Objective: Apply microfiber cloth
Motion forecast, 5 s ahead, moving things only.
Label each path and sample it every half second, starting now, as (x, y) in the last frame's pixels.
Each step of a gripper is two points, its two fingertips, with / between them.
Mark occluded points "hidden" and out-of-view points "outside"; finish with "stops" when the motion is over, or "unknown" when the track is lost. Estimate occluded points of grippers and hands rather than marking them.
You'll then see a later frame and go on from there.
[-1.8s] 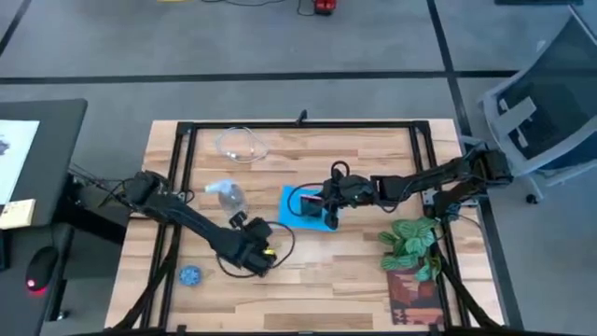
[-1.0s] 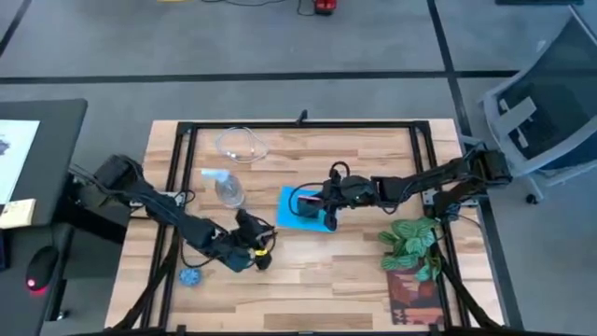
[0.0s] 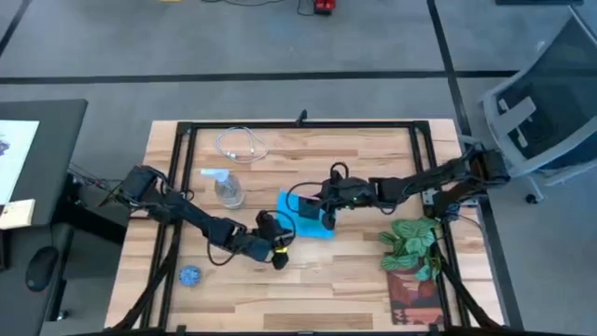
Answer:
black smartphone with pink edge: (313, 209) (313, 214) (312, 219) (312, 223) (312, 224) (312, 225) stops
blue microfiber cloth: (306, 214) (307, 220) (307, 226) (308, 231) stops
left gripper: (258, 217)/(267, 212) (270, 218)/(276, 219) (282, 220)/(286, 225) (295, 222)/(297, 231) (300, 223)/(302, 233) (301, 224)/(302, 234) (301, 224)/(303, 234) (302, 226)/(304, 234) (303, 227)/(305, 234) (305, 228)/(306, 234) (307, 232)/(307, 237)
right gripper: (310, 204)/(311, 211) (309, 209)/(310, 215) (308, 213)/(309, 220) (308, 217)/(309, 223) (308, 217)/(309, 224) (309, 218)/(310, 225) (309, 219)/(310, 225) (310, 221)/(311, 227) stops

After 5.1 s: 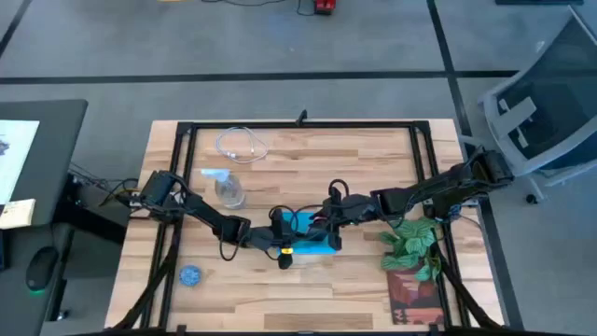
black smartphone with pink edge: (313, 230) (316, 232) (316, 232) (315, 232) (313, 230) (308, 227) (304, 224) stops
left gripper: (307, 232)/(308, 237) (307, 235)/(308, 240) (307, 235)/(308, 240) (307, 234)/(308, 239) (305, 233)/(306, 238) (299, 231)/(300, 235) (293, 229)/(295, 233) (290, 229)/(293, 233) (290, 226)/(293, 230) (292, 223)/(296, 228) (295, 224)/(298, 230)
right gripper: (311, 221)/(312, 231) (312, 223)/(314, 234) (311, 223)/(315, 235) (311, 224)/(315, 236) (314, 228)/(318, 240) (324, 238)/(325, 250) (332, 243)/(331, 257) (335, 231)/(332, 252) (332, 225)/(328, 247) (320, 222)/(316, 241) (310, 227)/(308, 237)

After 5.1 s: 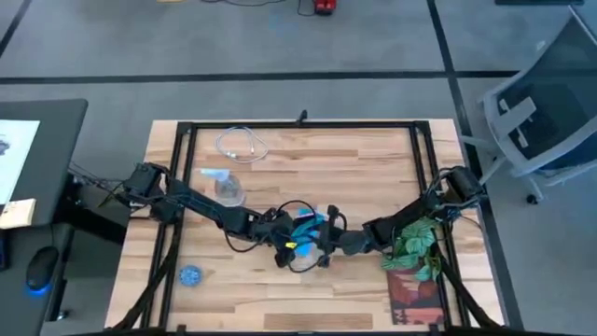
blue microfiber cloth: (307, 231) (308, 233) (306, 235) (305, 237) (305, 237) (305, 235) (306, 234) (305, 234) (307, 241) (312, 242) (316, 242)
right gripper: (309, 230)/(307, 237) (307, 230)/(305, 235) (302, 232)/(300, 237) (300, 236)/(298, 241) (300, 234)/(298, 239) (303, 227)/(301, 232) (304, 225)/(301, 230) (301, 218)/(299, 223) (303, 223)/(300, 228) (309, 223)/(305, 226) (315, 221)/(312, 223)

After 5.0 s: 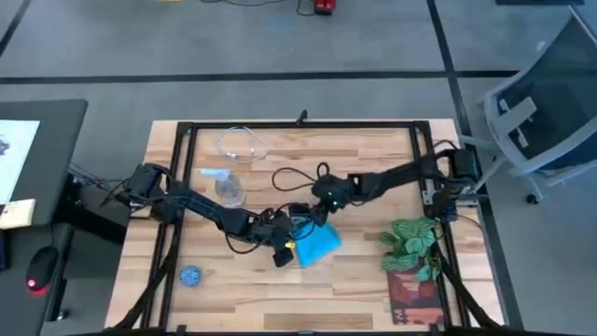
black smartphone with pink edge: (300, 218) (300, 219) (303, 223) (304, 226) (306, 229) (306, 233) (304, 235) (304, 236) (305, 236) stops
blue microfiber cloth: (316, 242) (318, 242) (326, 240) (330, 239) stops
left gripper: (297, 222)/(299, 227) (297, 220)/(299, 225) (299, 220)/(299, 225) (302, 220)/(299, 226) (305, 222)/(301, 233) (304, 222)/(304, 240) (298, 225)/(304, 246) (285, 244)/(297, 257) (293, 230)/(303, 245) (299, 220)/(307, 238) (303, 219)/(308, 232)

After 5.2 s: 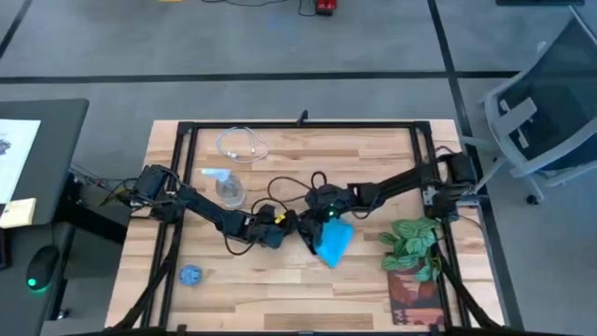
blue microfiber cloth: (332, 242) (331, 243) (326, 247) (324, 249) (322, 250) (319, 249) (314, 250) (309, 247) (312, 243) stops
left gripper: (304, 218)/(309, 228) (305, 220)/(308, 226) (305, 222)/(306, 227) (303, 224)/(304, 229) (300, 228)/(302, 234) (297, 233)/(299, 239) (297, 234)/(298, 240) (298, 236)/(299, 241) stops
right gripper: (320, 231)/(311, 231) (331, 232)/(323, 230) (326, 236)/(318, 232) (325, 239)/(316, 235) (325, 240)/(316, 235) (323, 241)/(316, 240) (317, 250)/(313, 258) (311, 239)/(307, 251) (316, 235)/(313, 240) stops

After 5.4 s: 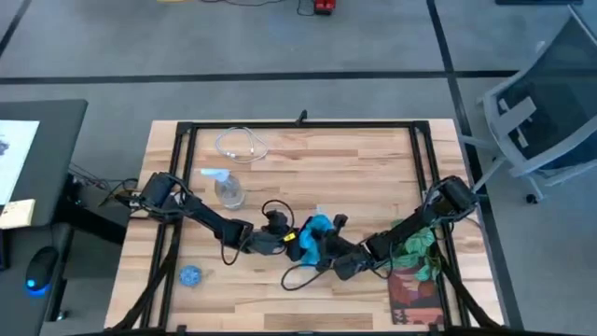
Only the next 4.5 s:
blue microfiber cloth: (316, 240) (318, 239) (318, 246) (316, 246) (317, 242) (320, 237) (322, 249) (322, 255) (319, 254) (317, 253)
right gripper: (314, 231)/(312, 236) (318, 230)/(315, 235) (318, 240)/(315, 245) (316, 242)/(313, 247) (316, 237)/(313, 241) (319, 231)/(317, 236) (322, 243)/(319, 248) (322, 248)/(319, 253) (317, 244)/(314, 248) (314, 241)/(312, 245)

